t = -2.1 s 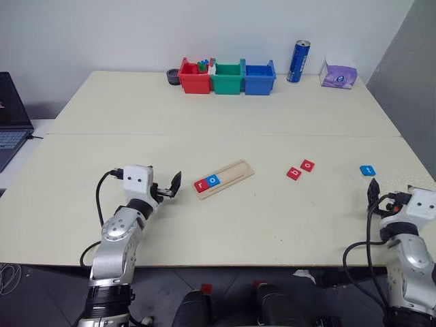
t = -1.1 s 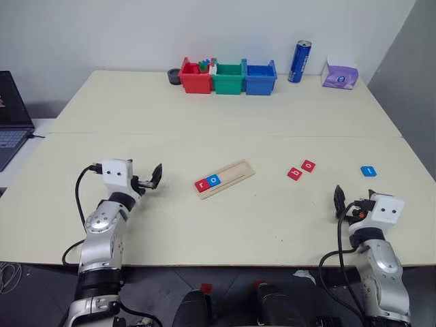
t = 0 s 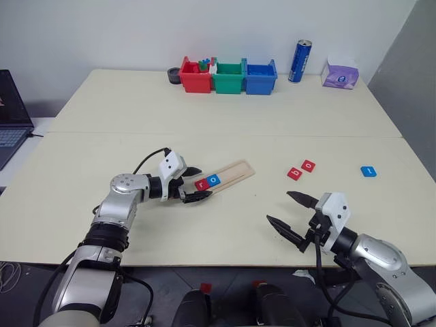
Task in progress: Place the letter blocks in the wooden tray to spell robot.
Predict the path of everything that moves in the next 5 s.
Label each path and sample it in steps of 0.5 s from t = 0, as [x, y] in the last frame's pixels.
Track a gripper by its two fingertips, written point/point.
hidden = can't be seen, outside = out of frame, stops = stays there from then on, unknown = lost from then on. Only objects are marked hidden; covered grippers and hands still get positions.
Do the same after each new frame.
wooden tray: [223, 179] [224, 179] [224, 179] [229, 184] [248, 206] [261, 212] stops
red letter r block: [202, 185] [202, 184] [202, 183] [206, 187] [221, 204] [233, 209] stops
blue letter o block: [213, 181] [214, 180] [214, 179] [218, 184] [234, 203] [246, 210] stops
red letter b block: [294, 174] [294, 174] [294, 174] [294, 174] [294, 174] [294, 174] [294, 174] [294, 174] [294, 174] [294, 174] [301, 181]
left gripper: [202, 171]/[213, 192] [202, 172]/[212, 194] [202, 173]/[212, 194] [208, 178]/[214, 199] [226, 195]/[227, 219] [238, 199]/[238, 225] [239, 199]/[238, 226] [227, 189]/[228, 217] [213, 183]/[219, 211] [211, 183]/[217, 212] [212, 185]/[217, 215]
right gripper: [266, 215]/[287, 192] [263, 224]/[282, 199] [259, 226]/[278, 198] [261, 228]/[278, 199] [285, 243]/[300, 213] [293, 246]/[308, 217] [292, 239]/[308, 210] [292, 198]/[313, 176] [284, 180]/[304, 165] [283, 180]/[301, 167] [292, 183]/[307, 176]

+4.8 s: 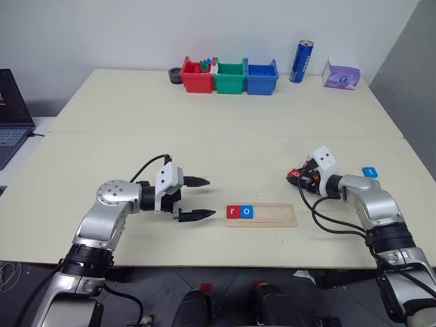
red letter b block: [294, 174] [310, 191] [320, 219] [320, 219] [321, 219] [310, 216] [291, 212] [272, 207] [265, 209] [261, 210] [260, 211]
left gripper: [211, 183]/[216, 212] [215, 188]/[219, 219] [228, 189]/[228, 221] [226, 192]/[227, 224] [224, 194]/[226, 226] [220, 196]/[222, 228] [215, 196]/[217, 228] [209, 197]/[212, 228] [207, 199]/[211, 229] [210, 197]/[214, 228] [210, 198]/[214, 229]
right gripper: [286, 178]/[300, 169] [302, 191]/[317, 187] [312, 219]/[328, 215] [314, 223]/[328, 210] [315, 226]/[328, 204] [305, 224]/[314, 202] [286, 219]/[291, 201] [267, 214]/[269, 199] [260, 216]/[261, 201] [257, 218]/[258, 201] [263, 226]/[266, 200]

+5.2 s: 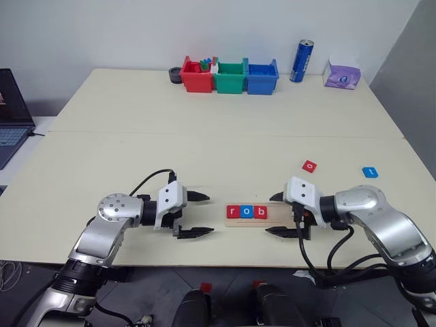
red letter o block: [308, 166] [308, 166] [308, 166] [308, 166] [308, 166] [308, 166] [308, 166] [308, 166] [308, 166] [306, 173] [313, 207]
right gripper: [265, 230]/[269, 199] [267, 221]/[270, 211] [261, 220]/[264, 217] [264, 216]/[265, 214] [267, 214]/[268, 211] [264, 212]/[265, 209] [274, 202]/[279, 196] [285, 187]/[296, 178] [296, 173]/[313, 159] [301, 177]/[312, 169] [306, 210]/[320, 203]

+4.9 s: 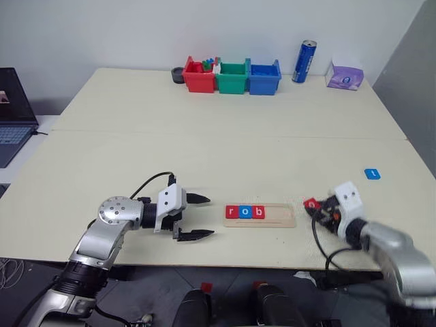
red letter o block: [312, 204] [315, 216] [317, 217] [317, 217] [315, 216] [305, 212] [272, 208] [272, 211] stops
right gripper: [305, 207]/[320, 201] [308, 219]/[324, 213] [302, 217]/[325, 205] [306, 230]/[319, 204] [310, 229]/[313, 204] [302, 219]/[304, 204] [269, 215]/[271, 200] [269, 217]/[270, 202] [271, 219]/[273, 204] [274, 221]/[276, 206] [273, 221]/[276, 213]

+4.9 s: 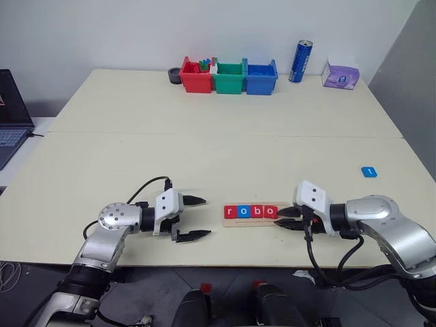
blue letter t block: [369, 172] [369, 172] [369, 172] [369, 172] [369, 172] [369, 172] [369, 172] [369, 172] [369, 172] [367, 171] [358, 181]
right gripper: [274, 222]/[277, 213] [269, 219]/[272, 213] [265, 215]/[267, 213] [276, 206]/[278, 203] [279, 208]/[281, 205] [277, 212]/[278, 210] [284, 201]/[290, 195] [294, 186]/[304, 175] [344, 164]/[363, 154] [351, 167]/[373, 163] [348, 180]/[365, 178]

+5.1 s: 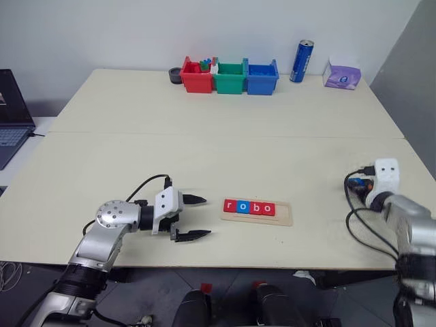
blue letter t block: [356, 183] [329, 202] [317, 211] [317, 211] [317, 211] [318, 211] [292, 210] [284, 209] stops
left gripper: [206, 200]/[211, 232] [209, 199]/[213, 230] [211, 199]/[214, 229] [213, 198]/[216, 229] [215, 196]/[219, 227] [215, 200]/[218, 231] [212, 201]/[216, 233] stops
right gripper: [347, 183]/[364, 181] [321, 203]/[337, 199] [303, 203]/[326, 196] [300, 202]/[324, 187] [312, 220]/[320, 194] [312, 217]/[315, 202] [285, 216]/[288, 202] [277, 215]/[279, 200] [275, 218]/[277, 198] [274, 221]/[277, 197] [277, 221]/[279, 207]

